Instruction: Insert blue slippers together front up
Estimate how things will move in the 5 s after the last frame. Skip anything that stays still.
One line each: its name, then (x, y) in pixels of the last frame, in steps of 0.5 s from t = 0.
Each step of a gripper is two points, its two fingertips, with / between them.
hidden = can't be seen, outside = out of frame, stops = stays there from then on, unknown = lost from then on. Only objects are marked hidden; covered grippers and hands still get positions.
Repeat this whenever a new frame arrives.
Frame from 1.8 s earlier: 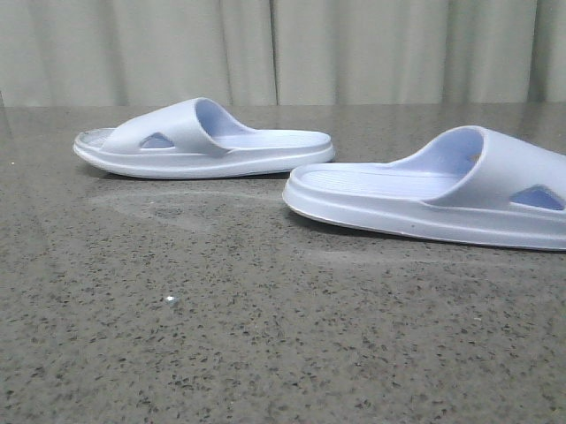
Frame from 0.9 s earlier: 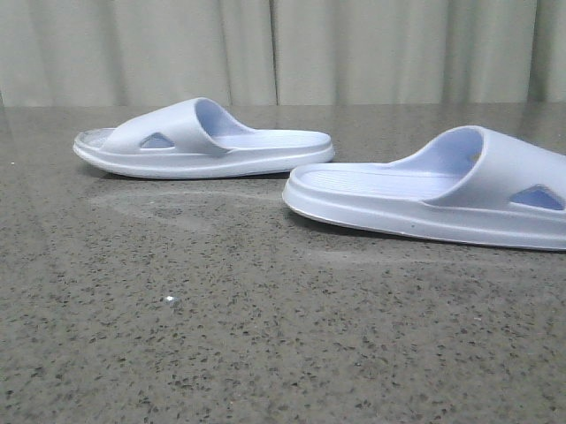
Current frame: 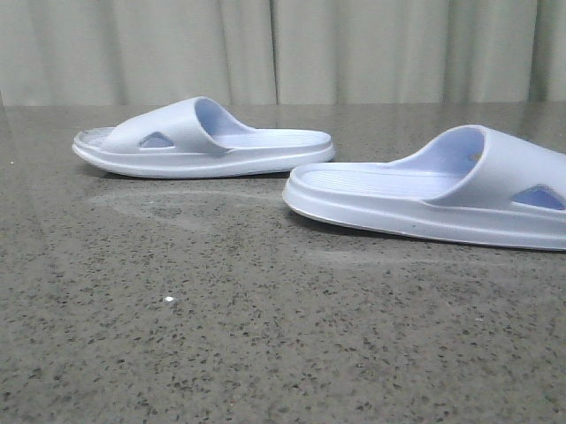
light blue slipper: (203, 146) (203, 146) (203, 146) (203, 146) (203, 146) (203, 146) (203, 146) (203, 146) (203, 146) (193, 132) (176, 108)
light blue slipper: (451, 193) (451, 193) (451, 193) (451, 193) (451, 193) (447, 191) (442, 186) (440, 184) (440, 184) (442, 145) (445, 80)
left gripper: outside outside outside outside outside outside (20, 97)/(0, 125) (60, 116)/(35, 141) (103, 130)/(76, 154) (102, 104)/(79, 124) (82, 60)/(64, 71)

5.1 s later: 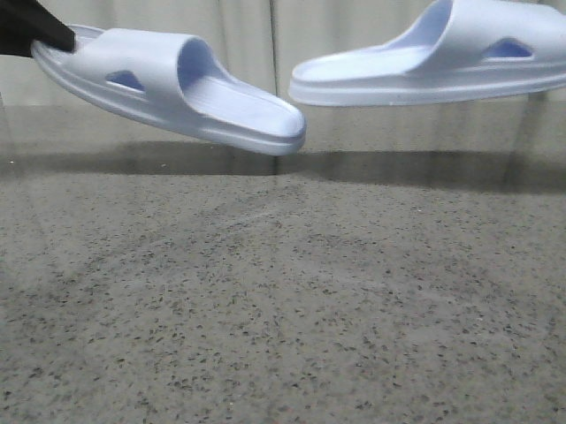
light blue slipper: (169, 90) (187, 11) (207, 4) (192, 28) (176, 51) (168, 61) (170, 56) (187, 78) (223, 130) (237, 151) (237, 151)
light blue slipper: (442, 58) (423, 2) (394, 0) (348, 30) (302, 60) (266, 75) (267, 64) (297, 66) (324, 98) (334, 111) (334, 111)
left gripper: (73, 42)/(53, 56) outside outside outside outside outside outside (81, 24)/(64, 32) (126, 82)/(102, 103) (89, 51)/(64, 72) outside
right gripper: outside outside outside outside outside (354, 88)/(368, 104) (345, 71)/(356, 99) (368, 43)/(377, 90) (395, 30)/(411, 70) (428, 10)/(446, 31) outside

